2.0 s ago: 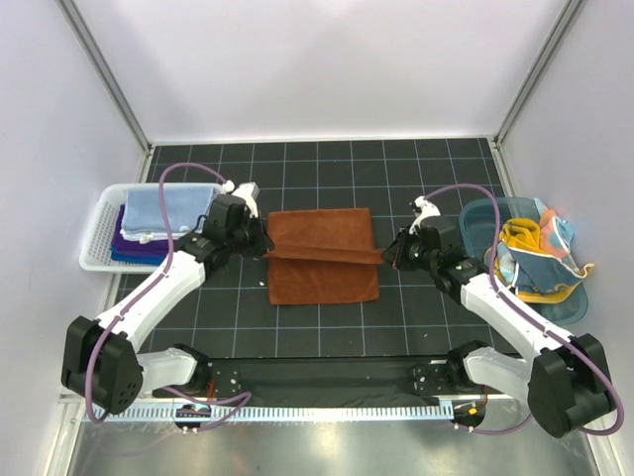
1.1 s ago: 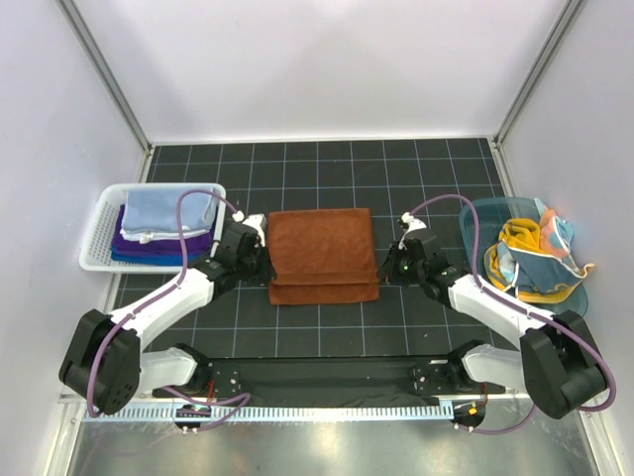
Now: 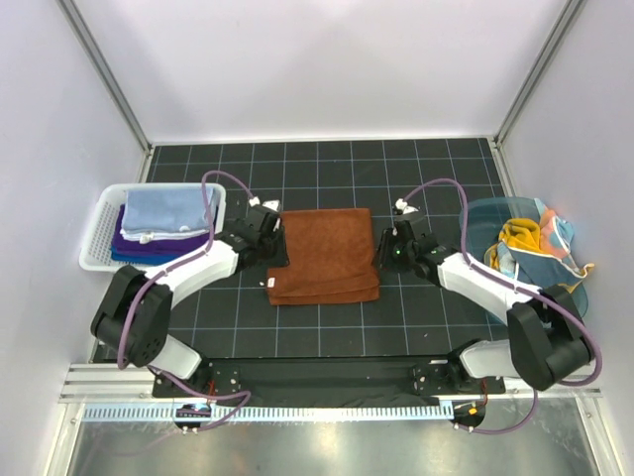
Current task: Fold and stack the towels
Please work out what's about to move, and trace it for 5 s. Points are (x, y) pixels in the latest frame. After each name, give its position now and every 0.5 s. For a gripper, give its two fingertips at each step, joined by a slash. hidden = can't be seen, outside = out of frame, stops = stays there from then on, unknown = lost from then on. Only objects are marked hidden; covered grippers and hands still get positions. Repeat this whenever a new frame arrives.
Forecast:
brown towel: (323, 258) (323, 258) (323, 258) (323, 258) (323, 258) (323, 258) (323, 257) (323, 253) (322, 240) (322, 242) (323, 251)
robot's left gripper: (283, 262)/(288, 262) (284, 286)/(289, 286) (283, 293)/(289, 293) (266, 219)/(277, 218) (267, 219)/(277, 218) (268, 217)/(279, 216) (271, 214)/(279, 213) (276, 210)/(277, 210) (275, 197)/(276, 197) (273, 203)/(273, 202) (271, 236)/(272, 236)
robot's right gripper: (373, 263)/(380, 264) (375, 280)/(381, 281) (380, 274)/(386, 275) (368, 222)/(376, 224) (363, 211)/(371, 212) (364, 209)/(374, 211) (363, 211)/(370, 212) (366, 207)/(367, 207) (369, 196)/(369, 196) (373, 205)/(374, 205) (375, 238)/(376, 238)

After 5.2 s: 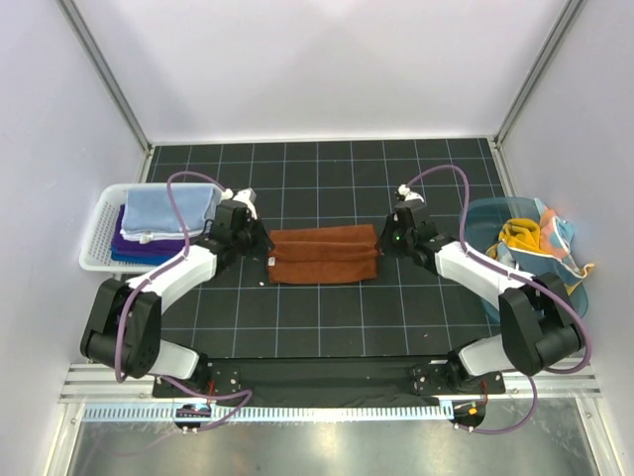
brown towel: (323, 255) (323, 257) (323, 258) (323, 259) (324, 259) (325, 260) (326, 261) (326, 261) (327, 261) (312, 255) (267, 239)
robot's left gripper: (272, 245)/(272, 245) (271, 252)/(272, 252) (268, 257)/(273, 256) (275, 251)/(281, 250) (278, 273)/(281, 273) (271, 268)/(283, 266) (262, 254)/(279, 250) (268, 264)/(285, 259) (278, 264)/(289, 261) (276, 255)/(276, 255) (229, 215)/(229, 215)
robot's right gripper: (378, 246)/(379, 246) (378, 259)/(379, 259) (376, 263)/(383, 264) (371, 252)/(380, 254) (374, 279)/(378, 279) (381, 284)/(387, 285) (385, 276)/(397, 278) (384, 271)/(396, 273) (384, 269)/(396, 270) (382, 262)/(394, 264) (374, 259)/(384, 260)

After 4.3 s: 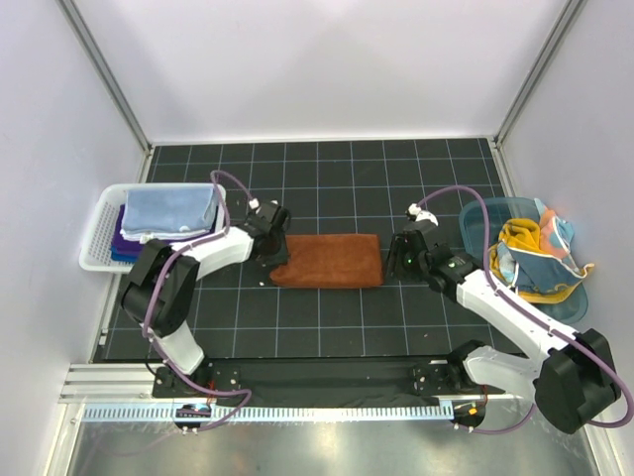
brown towel: (327, 261) (282, 244) (237, 227) (210, 214) (198, 207) (189, 203) (183, 204) (175, 207) (167, 210) stops
robot's left gripper: (283, 262)/(284, 261) (250, 226)/(250, 226) (185, 199)/(185, 199) (156, 188)/(156, 188) (144, 180)/(144, 179) (130, 181)/(130, 181) (124, 181)/(125, 181) (116, 194)/(125, 190) (121, 195)/(143, 183) (183, 206)/(206, 196) (288, 243)/(312, 251)
robot's right gripper: (384, 268)/(396, 269) (376, 257)/(387, 258) (369, 256)/(378, 257) (363, 255)/(371, 256) (355, 249)/(363, 250) (352, 251)/(360, 251) (351, 252)/(359, 252) (351, 252)/(359, 251) (352, 251)/(360, 251) (370, 243)/(381, 243) (481, 217)/(505, 232)

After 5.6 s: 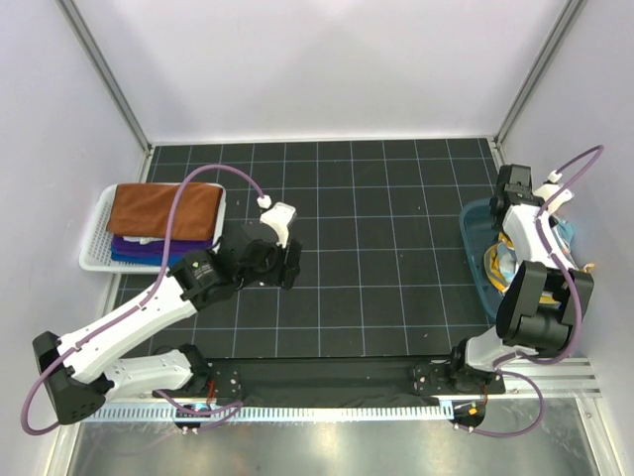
yellow tiger HELLO towel: (536, 265) (536, 265) (534, 264) (501, 221) (471, 171) (311, 215) (316, 288) (322, 291) (322, 291) (322, 289) (323, 271)
light blue and orange towel: (539, 244) (539, 244) (539, 244) (529, 243) (525, 245) stops
robot's left gripper: (276, 259)/(299, 269) (276, 262)/(298, 273) (276, 264)/(298, 275) (278, 266)/(299, 278) (272, 259)/(294, 270) (236, 222)/(264, 223) (259, 241)/(283, 239) (281, 253)/(301, 251) (287, 250)/(306, 248) (291, 242)/(311, 240) (275, 221)/(295, 215)
robot's right gripper: (511, 228)/(526, 245) (513, 240)/(522, 253) (521, 236)/(521, 236) (542, 191)/(542, 191) (501, 141)/(501, 141) (348, 214)/(348, 214) (360, 299)/(369, 299) (356, 233)/(369, 235) (353, 235)/(361, 235) (360, 229)/(360, 229) (355, 193)/(355, 193)

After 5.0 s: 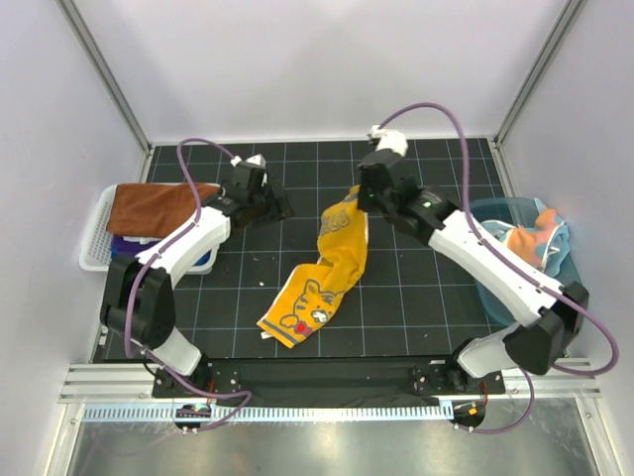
yellow tiger HELLO towel: (323, 270) (336, 271) (338, 270) (338, 267) (337, 264) (337, 264) stops
robot's left gripper: (275, 220)/(294, 214) (308, 232)/(327, 228) (320, 218)/(339, 218) (330, 197)/(349, 202) (321, 194)/(340, 200) (321, 195)/(337, 199) (322, 194)/(336, 198) (323, 194)/(336, 197) (323, 193)/(336, 197) (324, 193)/(331, 195) (328, 196)/(329, 196)
robot's right gripper: (363, 192)/(363, 192) (412, 258)/(412, 258) (424, 253)/(424, 253) (415, 238)/(415, 238) (401, 221)/(401, 221) (400, 220)/(400, 220) stops

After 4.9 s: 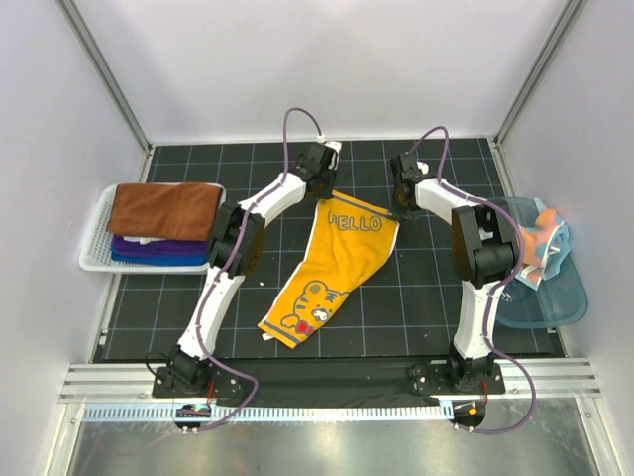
yellow tiger HELLO towel: (334, 260) (334, 260) (339, 253) (366, 244) (377, 247) (366, 250) (334, 242) (328, 228) (326, 226) (326, 237) (327, 247)
robot's left gripper: (327, 195)/(330, 195) (325, 200)/(325, 200) (324, 192)/(324, 192) (326, 207)/(326, 207) (315, 203)/(315, 203) (308, 214)/(308, 214) (286, 158)/(286, 158) (293, 145)/(293, 145) (290, 167)/(290, 167) (283, 188)/(283, 188) (287, 215)/(287, 215)
robot's right gripper: (398, 218)/(398, 218) (398, 213)/(398, 213) (403, 182)/(403, 182) (436, 180)/(436, 180) (461, 179)/(461, 179) (467, 192)/(467, 192) (408, 163)/(408, 163) (378, 149)/(378, 149) (375, 165)/(375, 165) (374, 193)/(374, 193) (378, 207)/(378, 207)

